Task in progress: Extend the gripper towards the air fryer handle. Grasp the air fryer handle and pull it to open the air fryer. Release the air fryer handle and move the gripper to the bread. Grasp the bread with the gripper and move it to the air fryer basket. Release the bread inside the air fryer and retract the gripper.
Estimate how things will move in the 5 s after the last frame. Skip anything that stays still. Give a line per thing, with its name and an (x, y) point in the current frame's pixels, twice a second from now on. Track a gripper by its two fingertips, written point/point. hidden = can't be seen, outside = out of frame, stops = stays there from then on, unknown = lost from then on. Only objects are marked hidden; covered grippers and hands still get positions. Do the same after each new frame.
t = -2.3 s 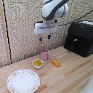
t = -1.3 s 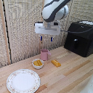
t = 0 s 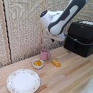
black air fryer basket: (79, 45) (79, 45) (79, 45) (79, 45) (79, 45) (79, 45) (79, 45) (79, 45) (79, 45) (77, 46) (75, 46)
gripper: (60, 43)/(54, 41) (65, 41)/(59, 39) (71, 39)/(65, 37) (75, 41)/(70, 38) (78, 41)/(72, 39) (80, 43)/(73, 42) (79, 44)/(72, 43) (77, 45)/(74, 44) (76, 45)/(73, 45) (73, 46)/(70, 45) (71, 46)/(68, 45)

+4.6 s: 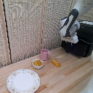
black air fryer basket: (76, 46) (75, 46) (73, 47) (73, 49) stops
gripper: (72, 46)/(69, 45) (71, 46)/(68, 45) (69, 47)/(66, 46) (68, 52)/(65, 51) (67, 52)/(64, 51) (68, 49)/(62, 48) (66, 44)/(60, 43) (64, 46)/(57, 45) (63, 47)/(54, 46) (64, 49)/(55, 49) (63, 51)/(55, 52)

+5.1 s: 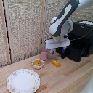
golden bread loaf: (56, 63) (56, 63) (56, 63) (56, 63) (57, 63) (57, 62) (57, 55) (58, 44) (58, 35) (61, 30) (66, 28)
gripper: (63, 52)/(55, 53) (61, 56)/(53, 58) (62, 59)/(55, 61) (62, 62)/(55, 64) (62, 62)/(55, 64) (60, 62)/(56, 63) (60, 54)/(56, 55) (61, 43)/(56, 44) (60, 34)/(55, 35) (63, 30)/(58, 30) (69, 29)/(64, 28)

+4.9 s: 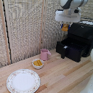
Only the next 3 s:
golden bread loaf: (65, 27) (69, 30) (72, 35) (70, 40) hidden hidden hidden
gripper: (68, 28)/(62, 28) (72, 31)/(67, 30) (75, 36)/(70, 35) (74, 42)/(69, 41) (72, 45)/(67, 44) (73, 49)/(68, 48) (75, 46)/(68, 45)

